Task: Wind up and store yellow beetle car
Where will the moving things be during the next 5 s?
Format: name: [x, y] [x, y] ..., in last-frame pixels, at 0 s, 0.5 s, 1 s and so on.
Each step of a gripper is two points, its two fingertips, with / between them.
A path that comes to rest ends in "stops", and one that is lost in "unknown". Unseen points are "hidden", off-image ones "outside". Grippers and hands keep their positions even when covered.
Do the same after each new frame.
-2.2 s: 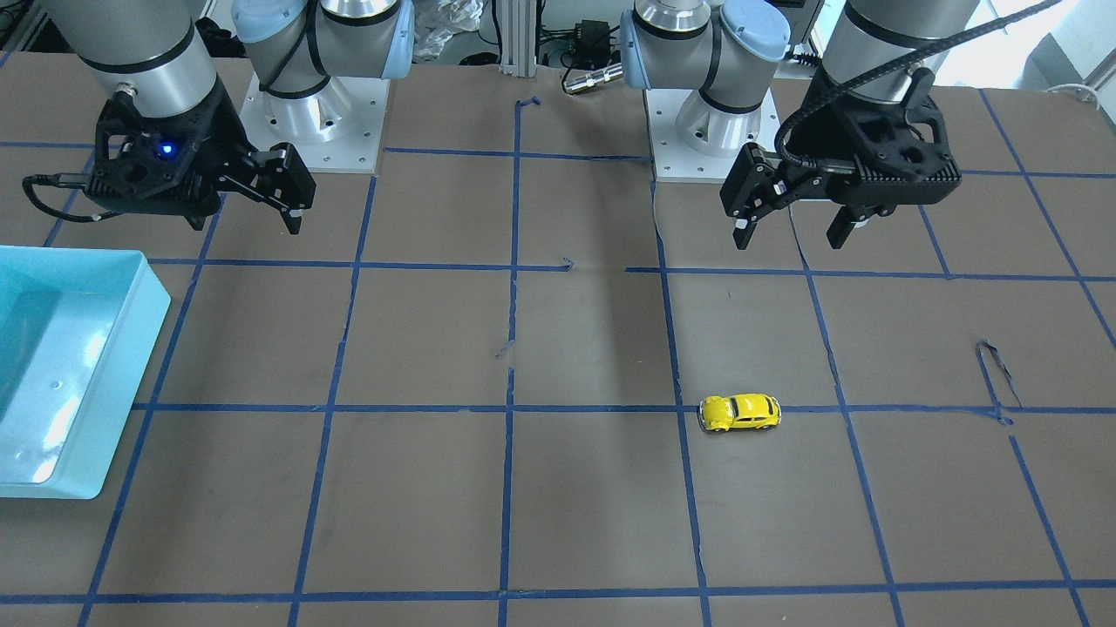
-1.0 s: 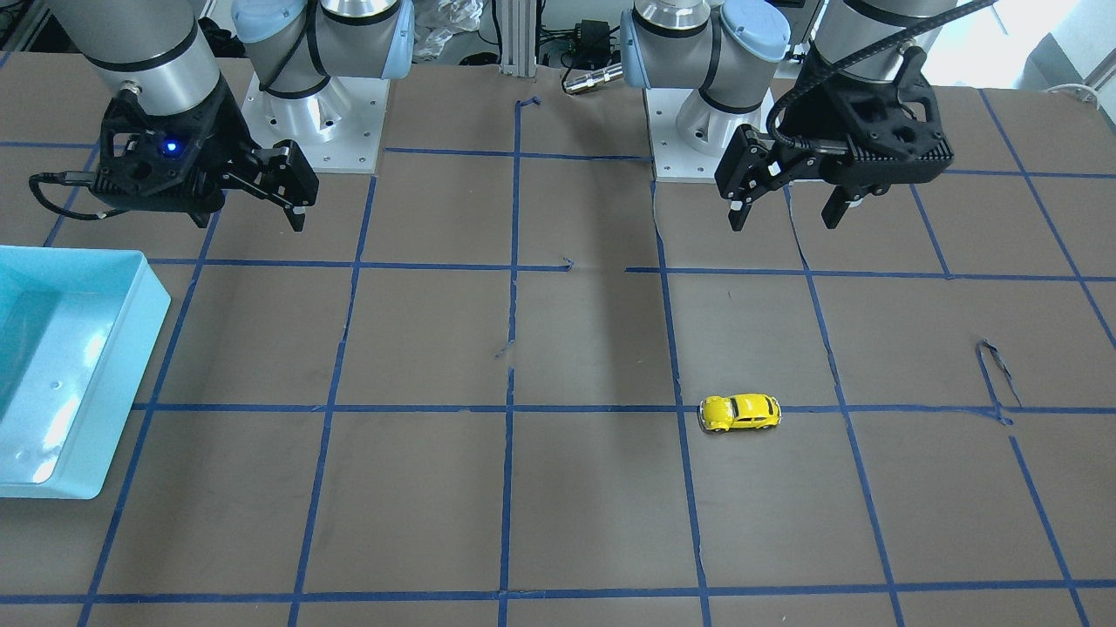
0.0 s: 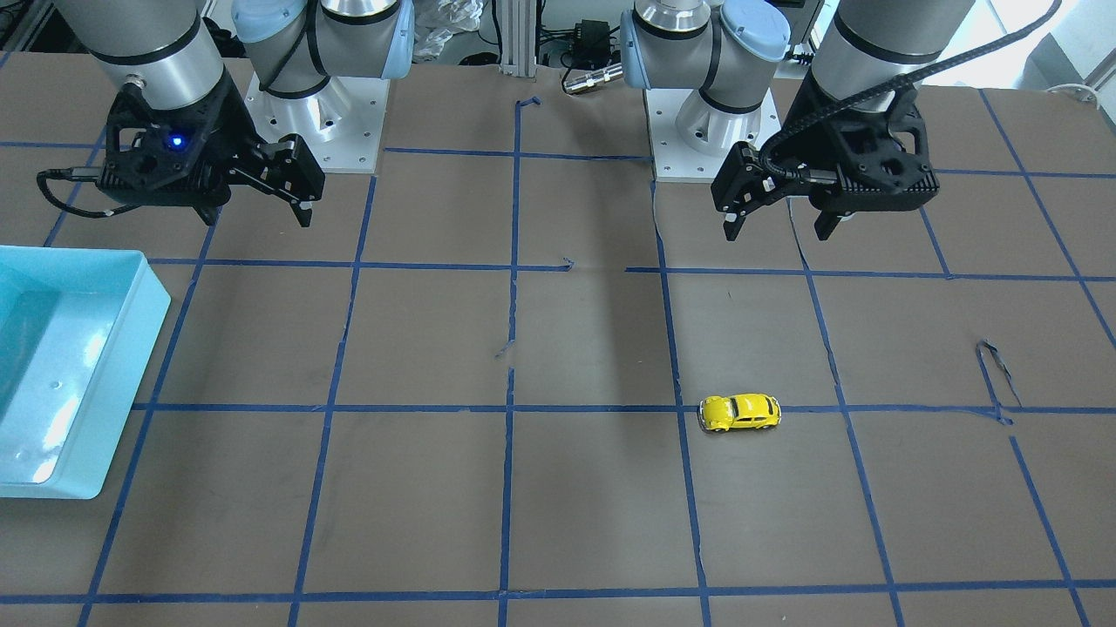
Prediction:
robot's left gripper: [814, 234]/[731, 235] [816, 244]/[733, 245] [805, 256]/[724, 254] [799, 258]/[718, 252] [795, 269]/[714, 249] [764, 342]/[709, 291] [756, 380]/[732, 320] [753, 425]/[736, 370] [750, 433]/[733, 383] [750, 442]/[734, 395] [746, 446]/[732, 401]

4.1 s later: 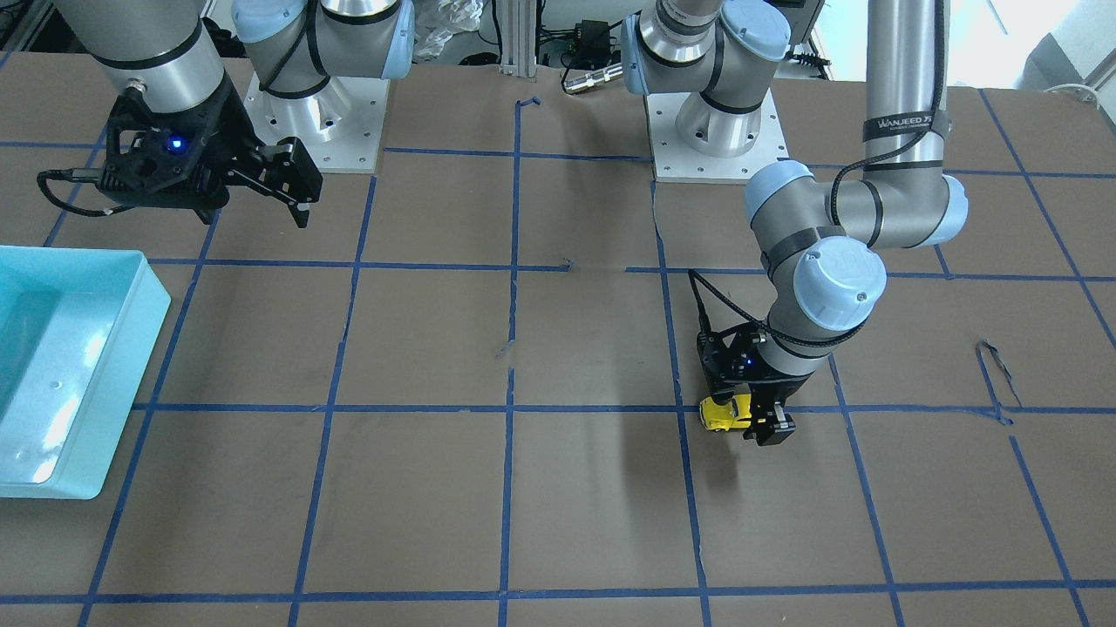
yellow beetle toy car: [739, 413] [745, 416] [750, 418] [755, 421] [760, 420] [766, 419] [776, 415] [790, 410] [803, 406] [815, 403] [825, 401]
robot's left gripper: [749, 435]/[733, 385] [749, 444]/[734, 397] [748, 445]/[734, 403] [757, 441]/[745, 407] [758, 437]/[747, 408] [763, 434]/[753, 406] [777, 431]/[767, 402] [788, 427]/[779, 398] [800, 422]/[791, 393] [813, 421]/[804, 392] [821, 417]/[812, 389]

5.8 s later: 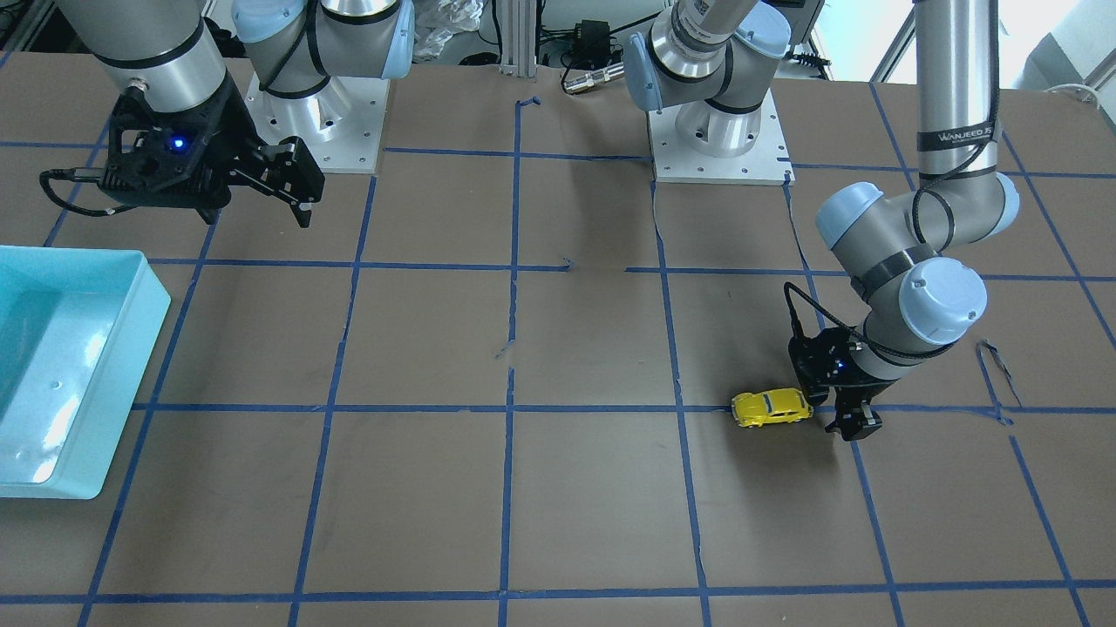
yellow beetle toy car: [772, 408] [553, 431] [333, 455] [207, 469] [168, 474] [152, 475] [152, 475] [152, 475] [152, 475] [156, 470] [157, 463]
robot's left gripper: [830, 427]/[812, 377] [831, 427]/[812, 377] [827, 427]/[809, 377] [826, 425]/[803, 376] [831, 421]/[801, 374] [853, 395]/[803, 355] [830, 333]/[760, 310] [821, 234]/[739, 224] [830, 221]/[744, 216] stops
robot's right gripper: [304, 221]/[219, 218] [303, 221]/[218, 219] [302, 224]/[216, 222] [296, 229]/[210, 227] [269, 260]/[178, 270] [218, 323]/[133, 365] [204, 373]/[148, 437] [177, 405]/[138, 473] [168, 420]/[136, 486] [175, 432]/[145, 495] [173, 448]/[158, 481]

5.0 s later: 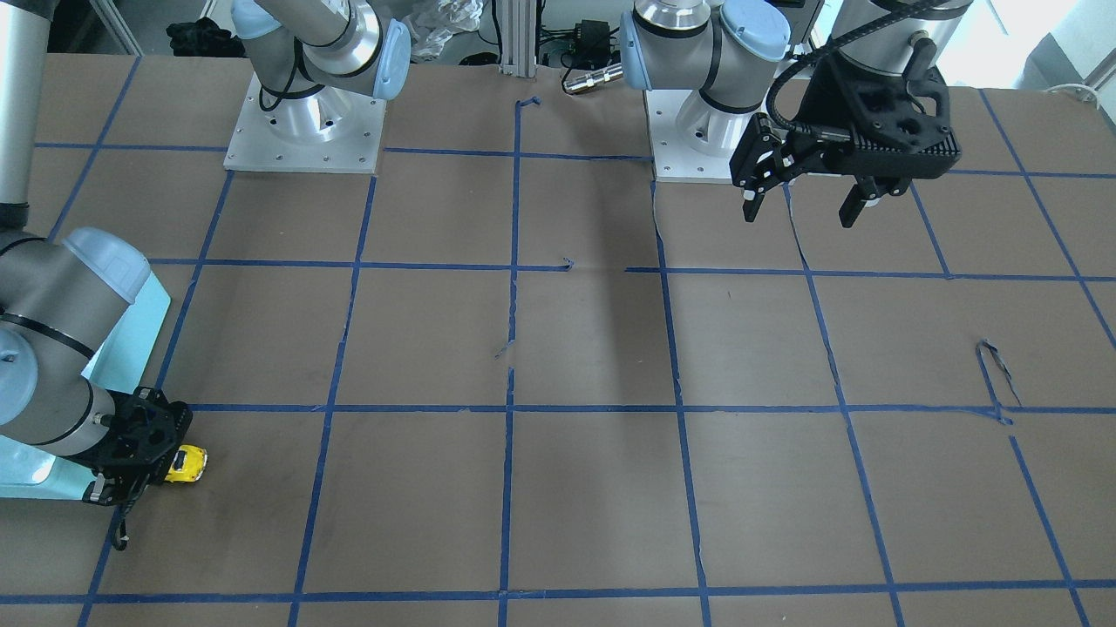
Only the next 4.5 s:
yellow beetle toy car: [160, 465] [99, 426] [37, 387] [11, 367] [20, 365] [33, 367] [51, 374] stops
robot's right gripper: [173, 448]/[158, 481] [162, 440]/[143, 476] [77, 382]/[52, 421] [3, 335]/outside [26, 343]/[6, 375] [36, 352]/[15, 388] [28, 325]/outside [51, 264]/outside [68, 250]/outside [185, 242]/[99, 224]

